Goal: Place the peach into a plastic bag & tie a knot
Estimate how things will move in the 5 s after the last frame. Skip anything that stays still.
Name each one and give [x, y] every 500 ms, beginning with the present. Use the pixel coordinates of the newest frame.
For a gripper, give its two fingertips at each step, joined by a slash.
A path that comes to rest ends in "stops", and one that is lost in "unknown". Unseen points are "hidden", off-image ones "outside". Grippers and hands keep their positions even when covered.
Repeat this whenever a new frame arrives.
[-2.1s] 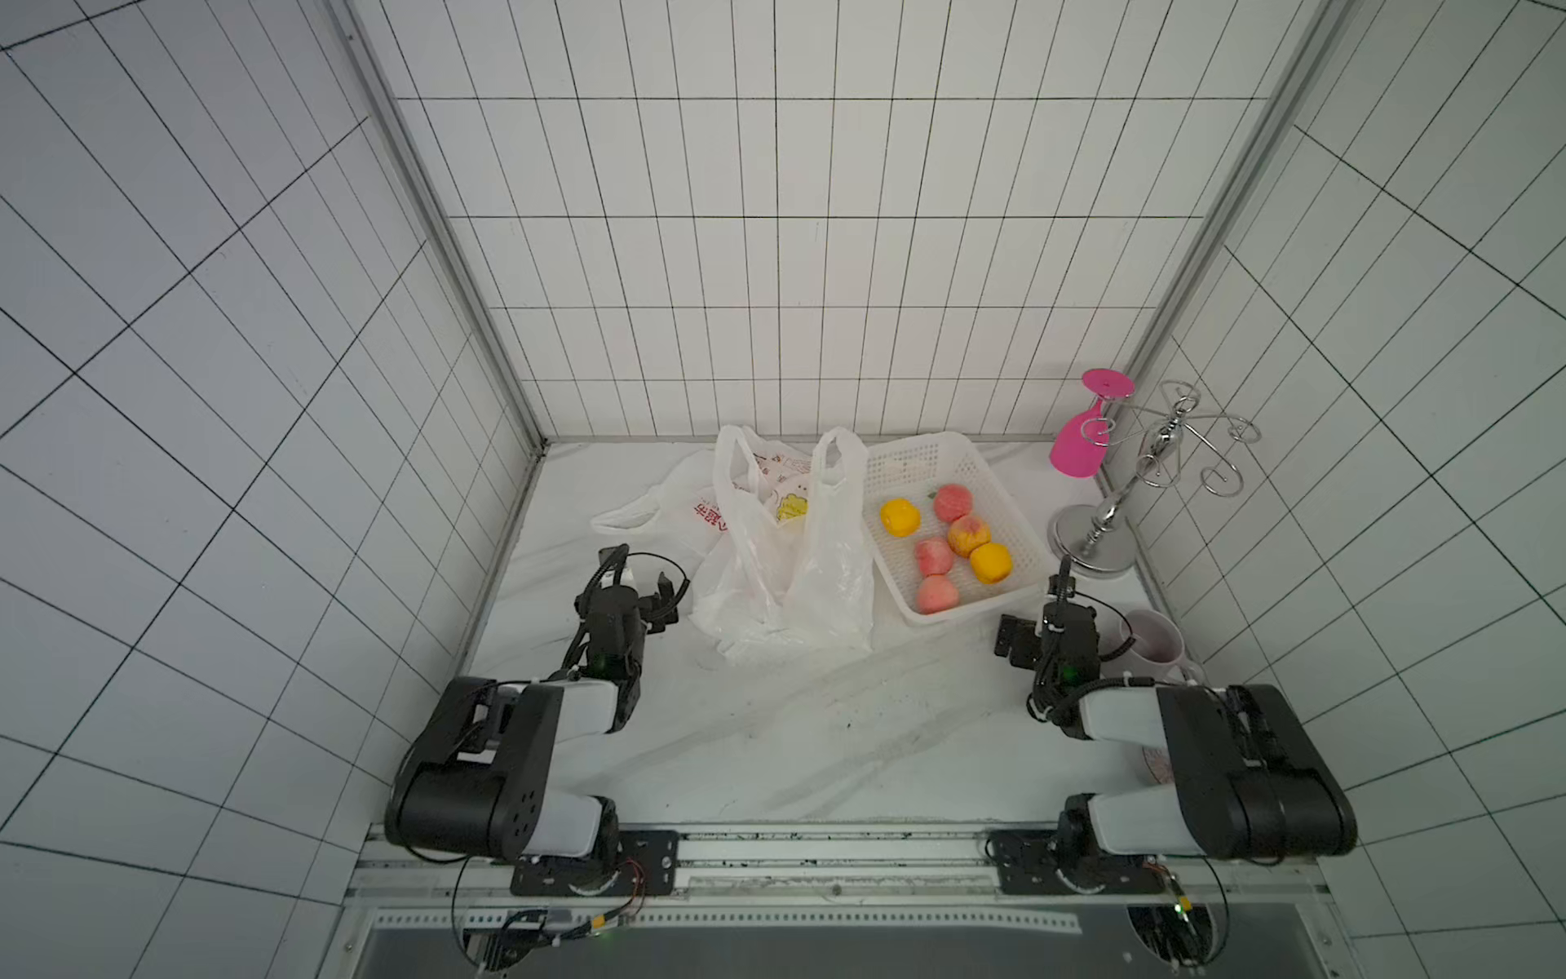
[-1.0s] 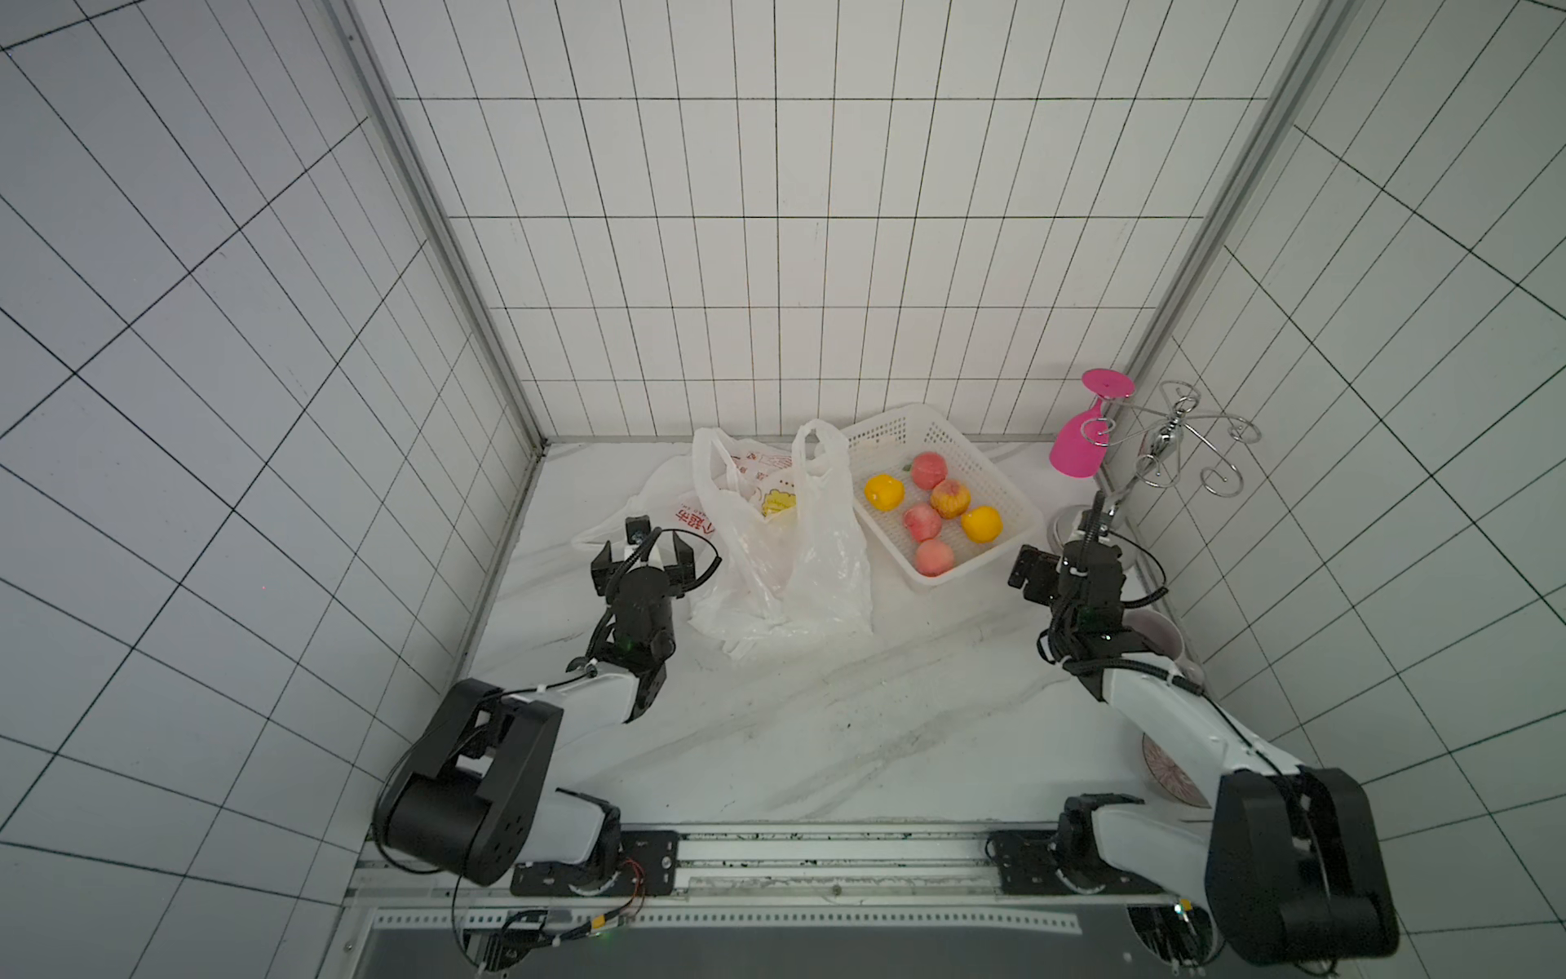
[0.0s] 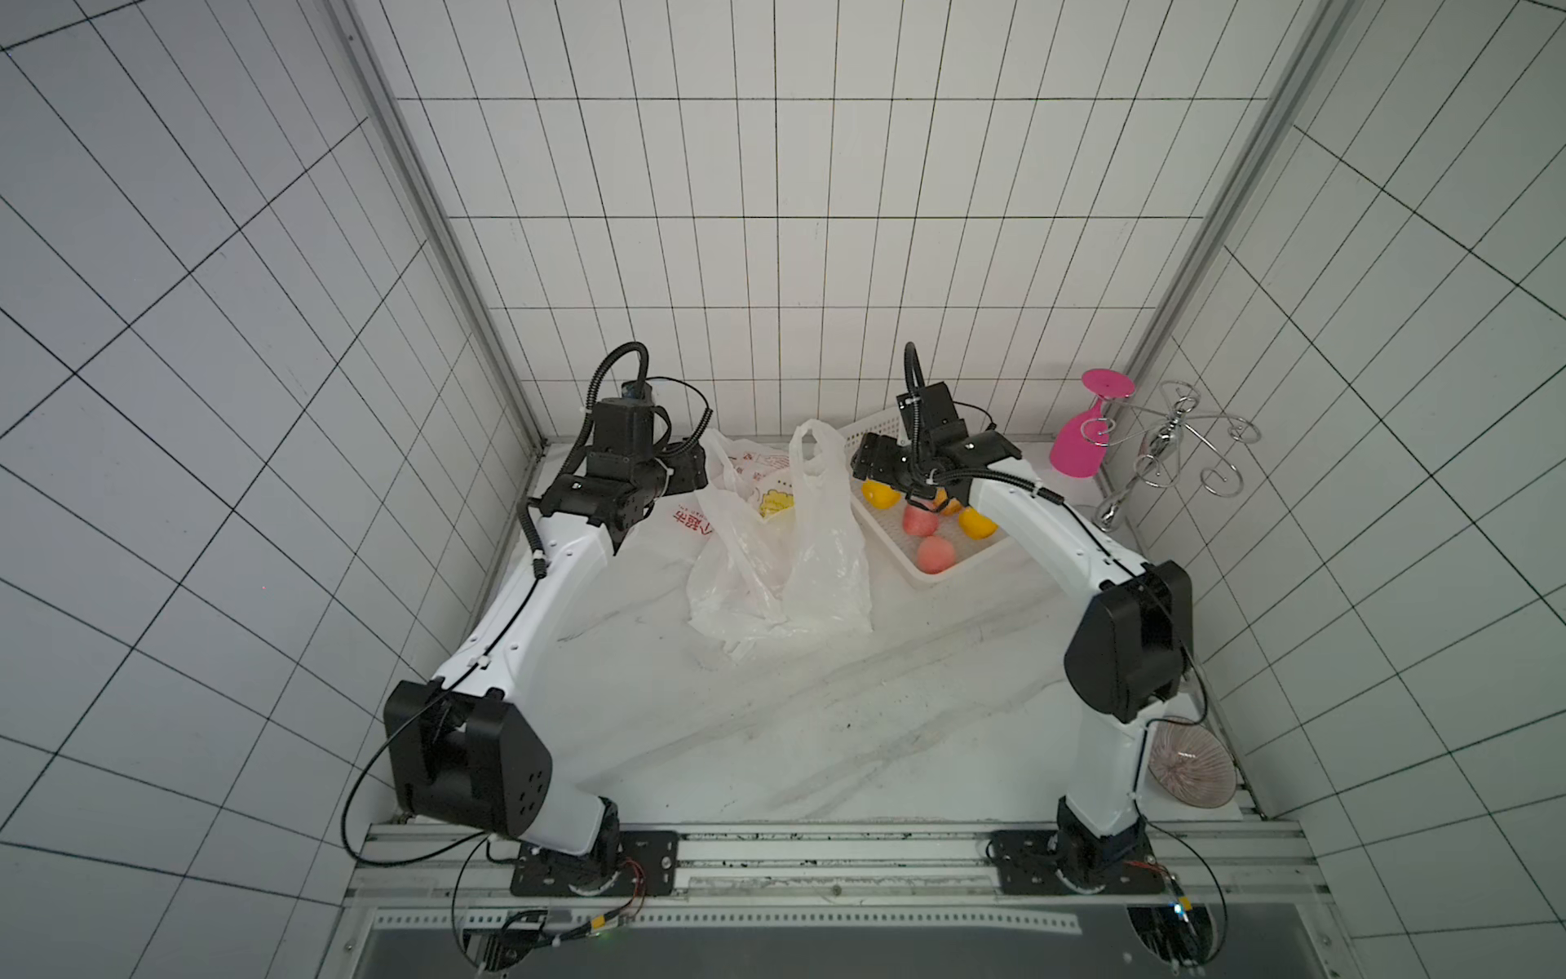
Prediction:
white plastic bag with yellow cartoon print: [780, 551] [783, 546] [820, 482] [848, 524] [841, 533] [794, 524] [773, 548] [764, 541] [776, 538] [800, 538] [825, 575]
pink peach: [920, 519] [923, 521] [923, 521] hidden hidden hidden [923, 521] [921, 520] [915, 488] [905, 436] [825, 512]
robot's left gripper: [659, 462]/[703, 455] [663, 482]/[704, 474] [626, 491]/[680, 471] [673, 524]/[715, 503] [710, 494]/[719, 488] [681, 438]/[681, 438] [692, 457]/[692, 457] [696, 434]/[696, 434] [724, 426]/[724, 426] [784, 464]/[784, 464] [801, 494]/[801, 494]
robot's right gripper: [853, 461]/[899, 476] [822, 468]/[837, 471] [842, 414]/[843, 414] [868, 475]/[868, 475] [897, 472]/[897, 472] [891, 487]/[902, 492] [933, 476]/[963, 494] [907, 511]/[945, 519] [909, 489]/[937, 495] [902, 439]/[923, 444] [804, 514]/[819, 519]

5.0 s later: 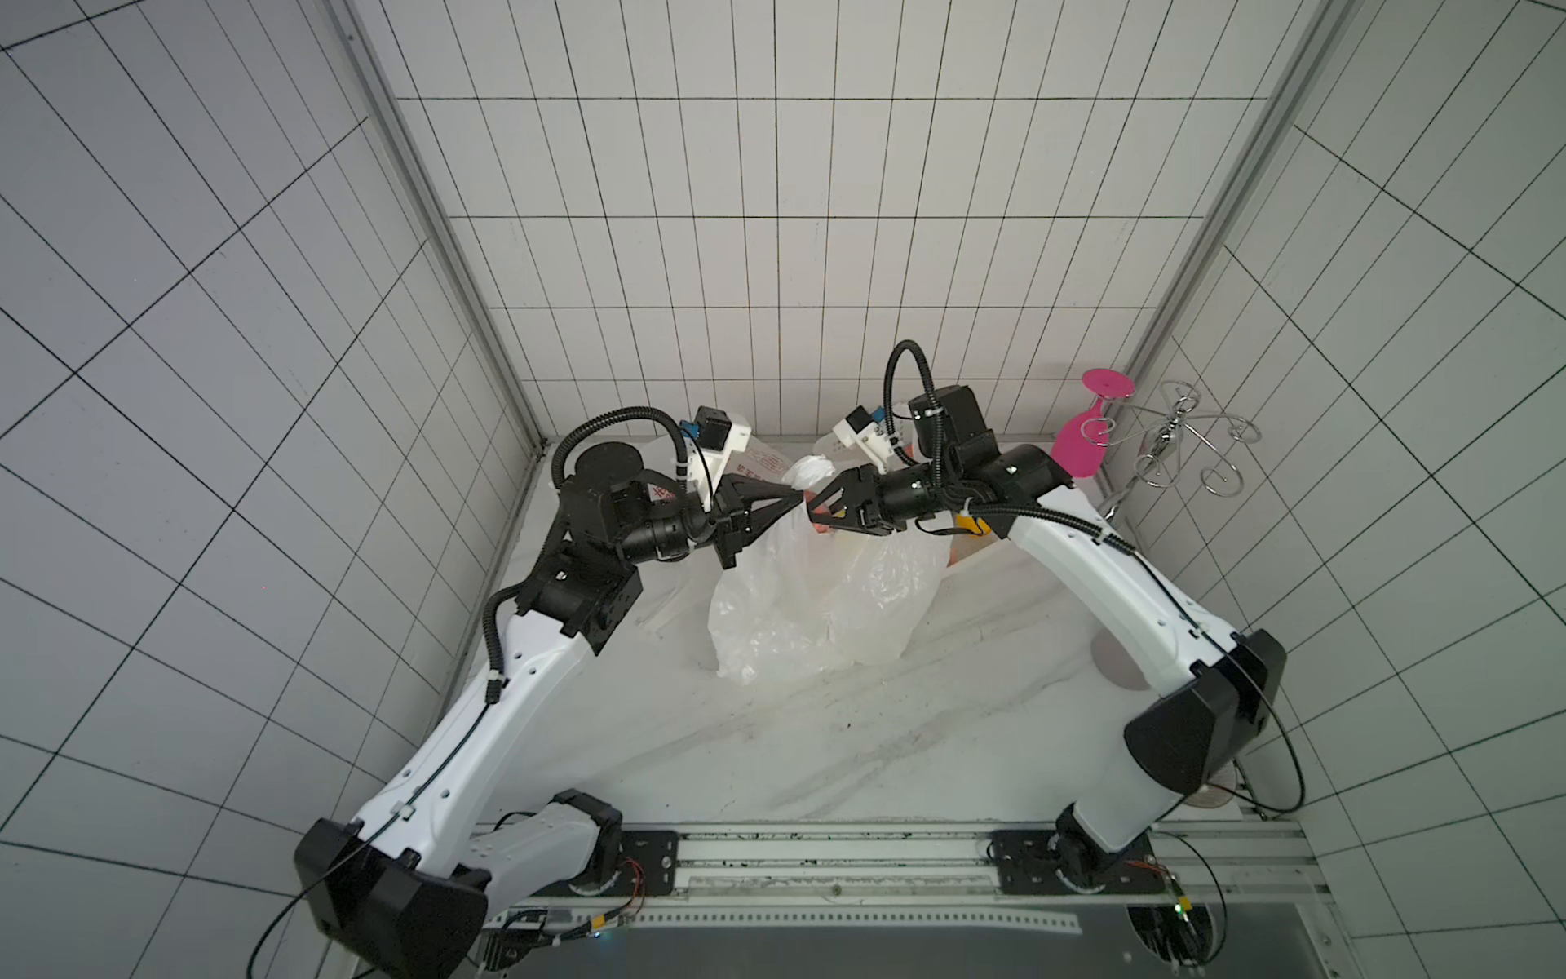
white plastic bag with yellow cartoon print: [825, 575] [854, 627] [819, 615] [810, 603] [808, 600] [813, 600] [829, 604] [837, 613] [824, 617] [819, 615] [783, 587]
yellow peach: [979, 519] hidden [979, 519] [975, 519] [969, 505] [957, 463] [908, 493] [862, 528] [822, 524] hidden hidden
robot's left gripper: [801, 494]/[801, 494] [789, 520]/[789, 520] [728, 492]/[728, 492] [741, 483]/[741, 483] [747, 486]/[747, 486] [764, 488]/[764, 488] [784, 491]/[784, 491] [788, 495]/[788, 495] [804, 513]/[804, 513] [765, 508]/[765, 508] [681, 463]/[681, 463]
robot's right gripper: [804, 514]/[819, 519] [814, 567]/[851, 574] [932, 471]/[967, 490] [960, 521]/[1006, 530] [962, 511]/[990, 516] [953, 449]/[978, 456] [921, 482]/[941, 488] [859, 529]/[875, 533] [802, 517]/[818, 525] [801, 545]/[836, 553] [916, 479]/[957, 492]

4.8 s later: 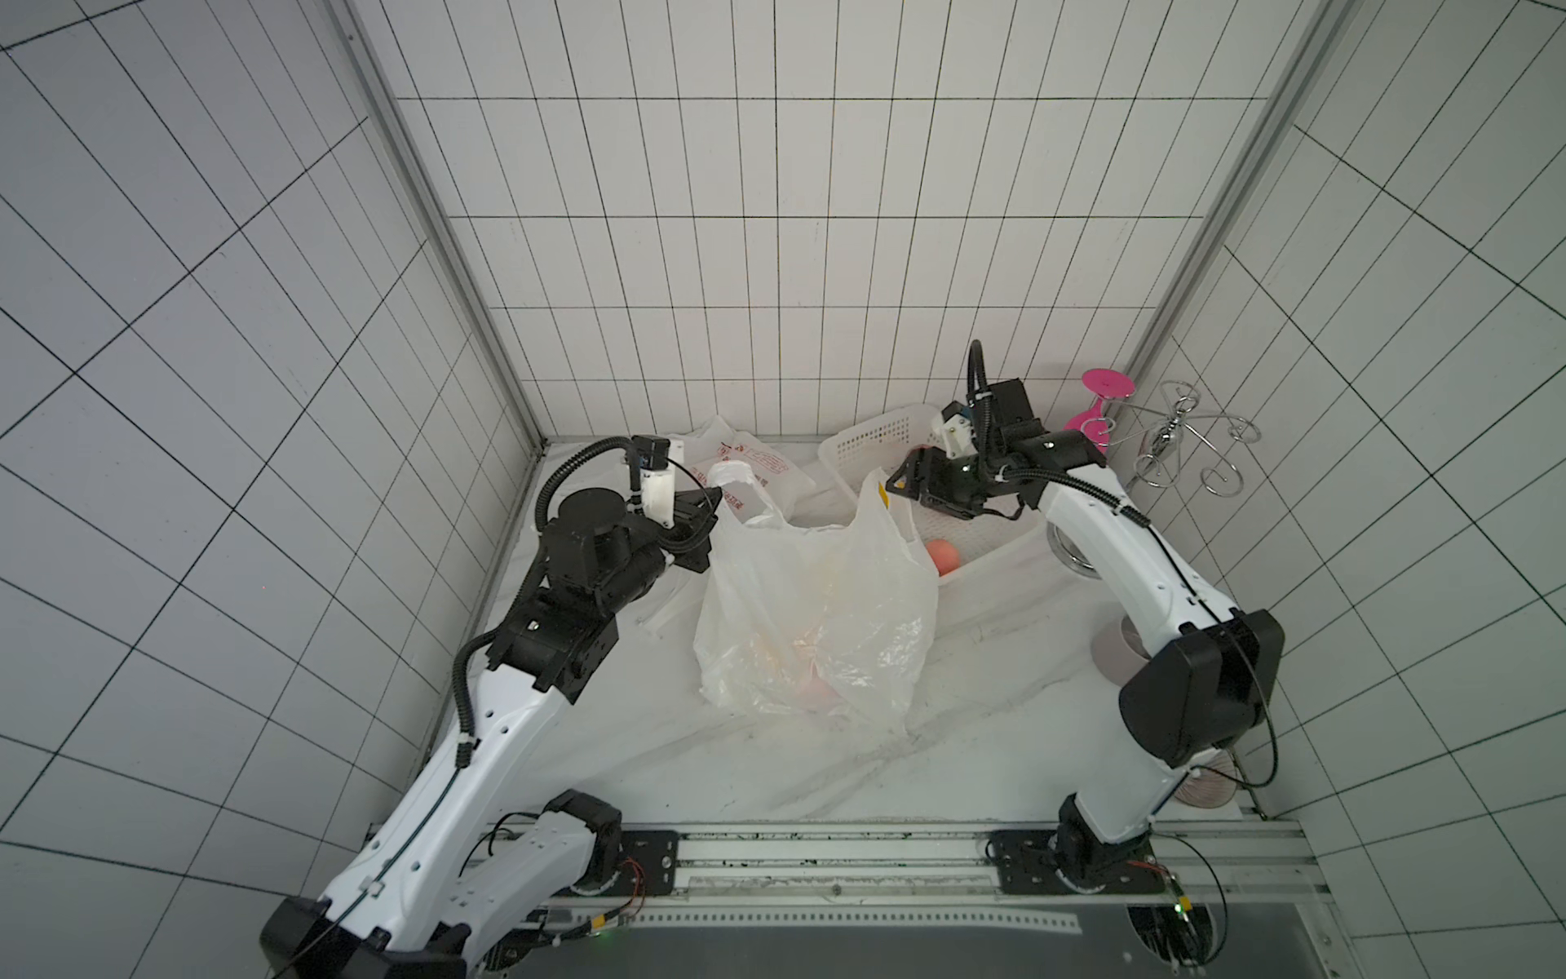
white plastic bag with yellow cartoon print: [815, 605] [736, 560] [758, 575] [791, 590] [784, 614] [775, 607] [793, 509] [796, 531] [769, 598] [763, 620] [783, 633]
pink peach: [937, 556] [937, 556] [933, 543] [906, 493] [812, 533] [818, 513] [926, 456] [876, 503] [798, 526] [820, 623] [845, 644]
robot's left gripper: [720, 493]/[720, 493] [700, 458]/[700, 458] [729, 466]/[729, 466] [752, 478]/[752, 478] [766, 500]/[766, 500] [766, 503]/[766, 503] [848, 346]/[848, 346] [774, 544]/[774, 544] [755, 553]/[755, 553] [720, 592]/[727, 594] [665, 572]/[705, 568]
robot's right gripper: [884, 488]/[917, 502] [921, 521]/[965, 526] [920, 552]/[948, 552] [888, 463]/[914, 465] [786, 524]/[803, 528] [773, 508]/[789, 518] [945, 418]/[964, 432] [864, 493]/[885, 497] [776, 529]/[798, 530] [790, 607]/[814, 606] [829, 635]/[854, 634]

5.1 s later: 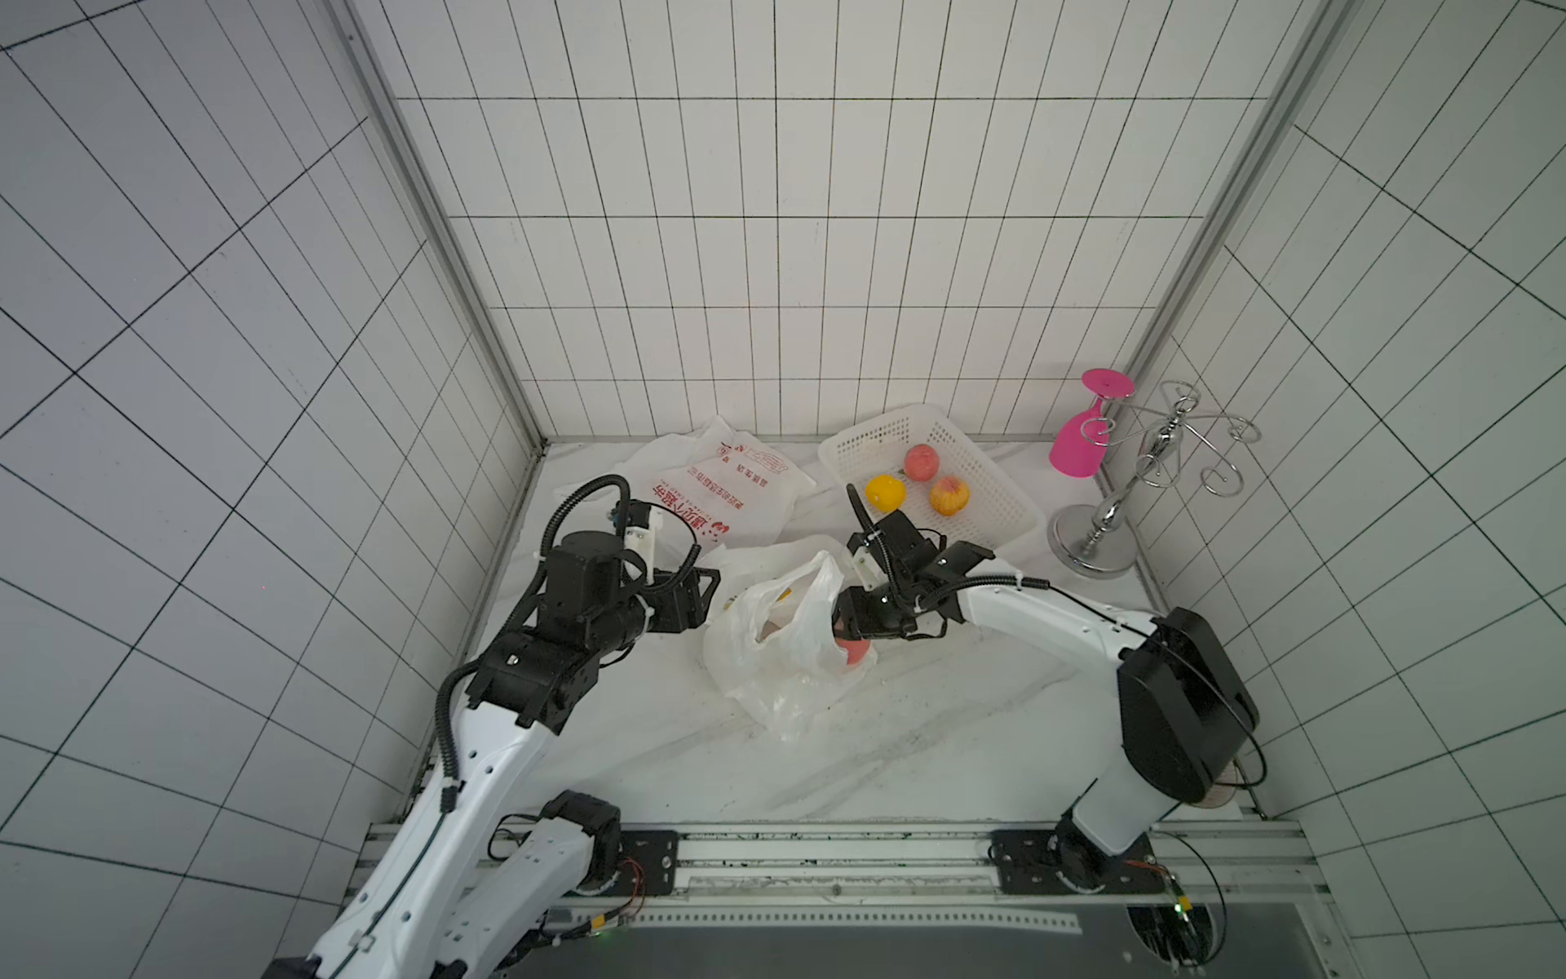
white plastic bag with yellow cartoon print: [788, 636] [791, 635] [785, 631] [793, 626] [794, 621] [781, 612] [759, 597] [761, 597] [766, 595] [761, 586] [756, 578]
pink peach: [849, 644] [860, 637] [883, 559] [820, 548] [776, 612] [778, 592] [790, 580] hidden hidden hidden hidden
yellow peach: [780, 597] [779, 599] [778, 620] [776, 641] hidden hidden hidden hidden hidden hidden hidden
robot's left gripper: [674, 577]/[717, 577] [687, 591]/[724, 594] [722, 508]/[722, 508] [730, 481]/[730, 481] [731, 483]/[731, 483] [731, 492]/[731, 492] [738, 496]/[738, 496] [710, 490]/[710, 490] [703, 480]/[703, 480] [705, 483]/[705, 483] [693, 465]/[693, 465]
robot's right gripper: [831, 631]/[855, 630] [835, 632]/[858, 631] [874, 542]/[899, 543] [790, 530]/[815, 525] [756, 598]/[783, 592] [765, 574]/[787, 582] [775, 574]/[799, 583] [784, 561]/[835, 562] [869, 564]/[923, 587] [854, 558]/[876, 582] [898, 526]/[899, 527]

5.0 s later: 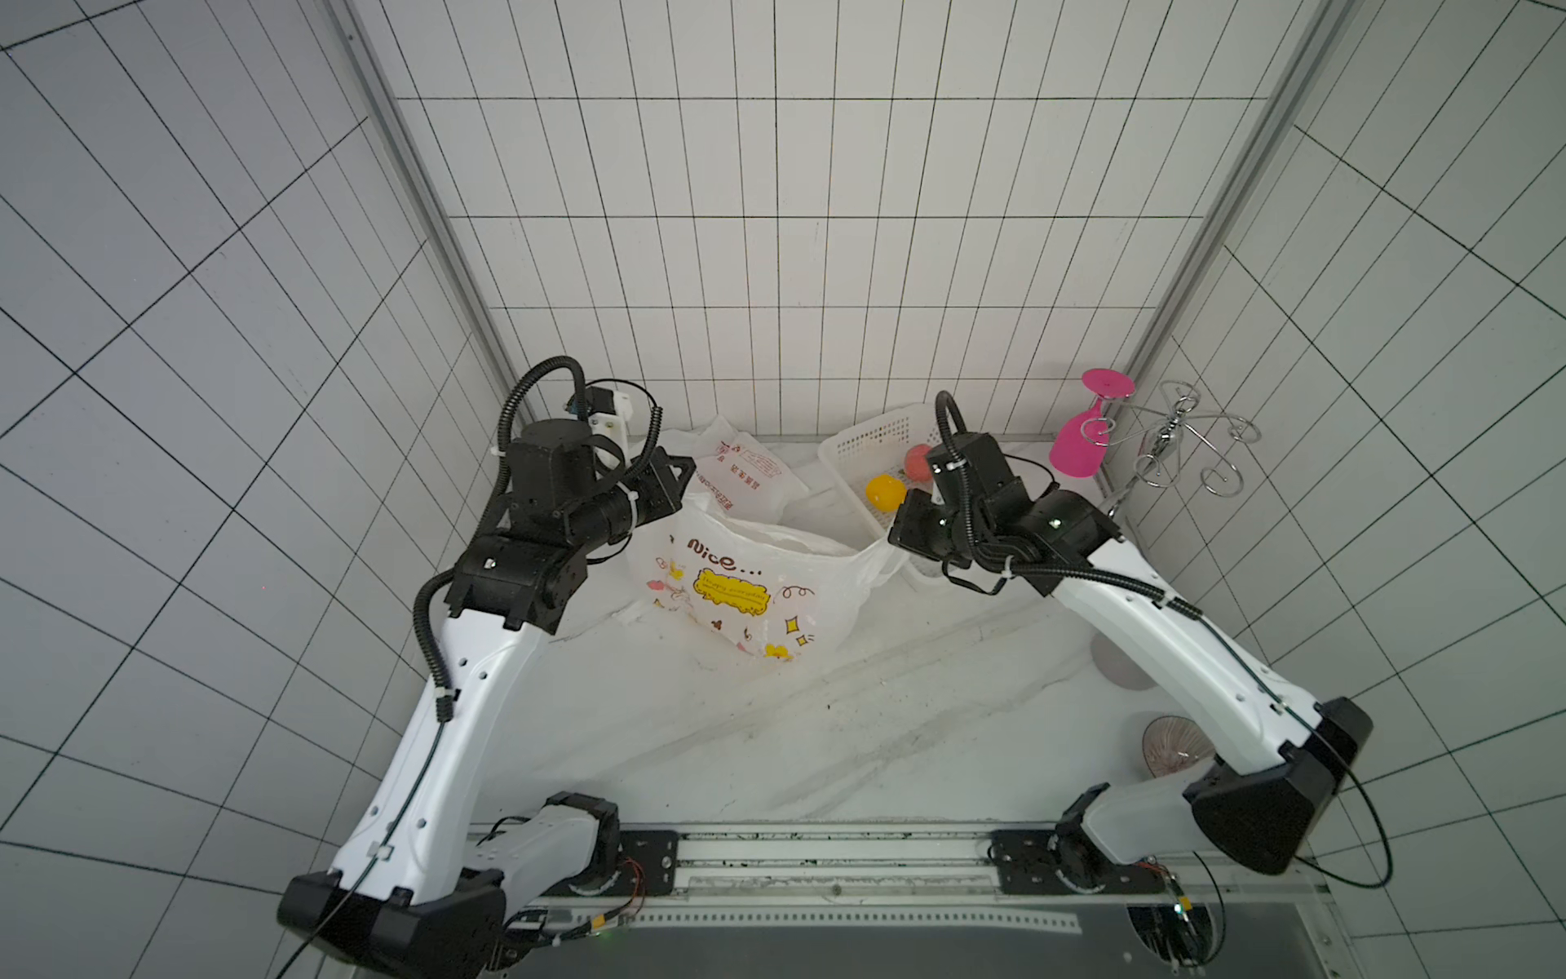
white plastic bag with yellow cartoon print: [756, 578] [791, 579] [825, 580] [841, 579] [842, 580] [854, 588] [867, 583] [871, 585] [869, 585] [868, 580] [864, 560]
robot's left gripper: [693, 465]/[693, 465] [717, 495]/[726, 490] [678, 473]/[733, 490] [722, 496]/[763, 533] [695, 465]/[744, 502] [738, 509]/[761, 549] [798, 561]/[804, 606] [817, 594]/[818, 598] [799, 562]/[819, 621] [835, 591]/[835, 591] [801, 544]/[801, 544]
robot's right gripper: [898, 526]/[899, 527] [932, 468]/[933, 468] [942, 474]/[942, 474] [941, 474]/[942, 474] [954, 474]/[954, 474] [947, 473]/[947, 474] [945, 432]/[947, 433] [949, 431]/[949, 432] [943, 434]/[943, 434] [944, 431]/[945, 432] [999, 484]/[1038, 495]

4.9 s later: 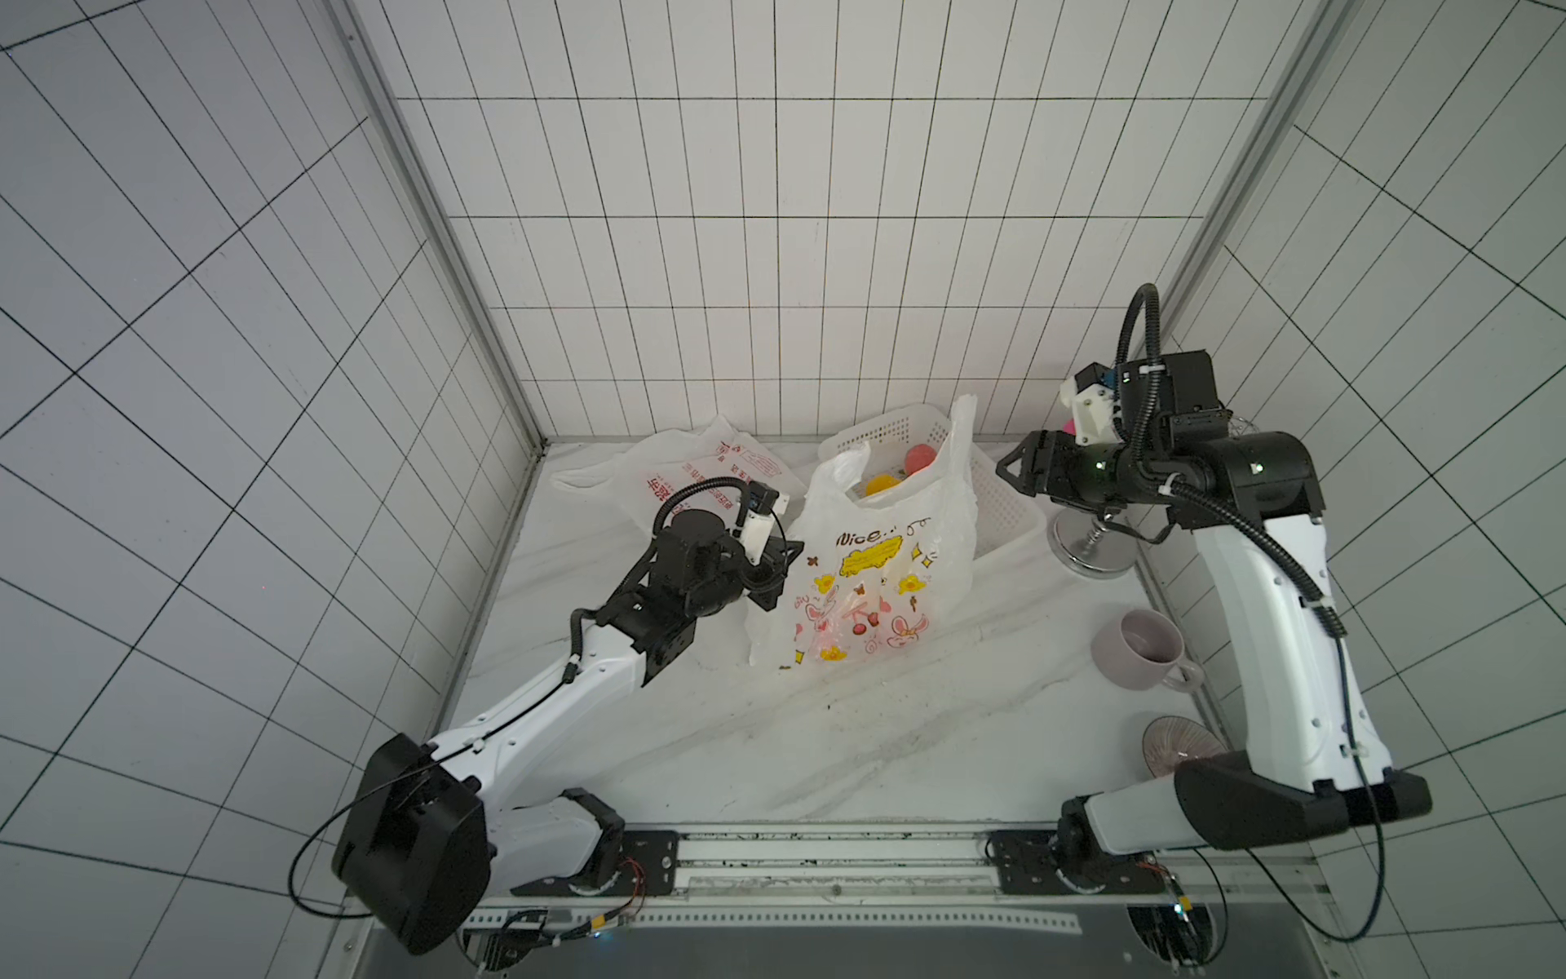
white plastic bag with yellow cartoon print: [864, 560] [866, 560] [866, 563] [864, 563] [861, 563] [884, 567] [876, 572] [872, 575] [854, 577] [837, 589] [844, 600]
robot's left gripper: [802, 547]/[802, 547] [802, 545]/[802, 545] [805, 560]/[805, 560] [798, 555]/[798, 555] [791, 560]/[791, 560] [783, 529]/[827, 576] [829, 473]/[860, 504] [853, 493]/[866, 513] [832, 491]/[832, 491] [790, 498]/[790, 498] [814, 523]/[814, 523]
robot's right gripper: [999, 468]/[1038, 480] [882, 483]/[921, 498] [837, 450]/[867, 479] [832, 461]/[865, 479] [846, 466]/[847, 467] [832, 447]/[833, 448] [819, 442]/[820, 443] [806, 437]/[807, 438] [798, 443]/[802, 446] [954, 497]/[992, 505] [945, 503]/[980, 512]

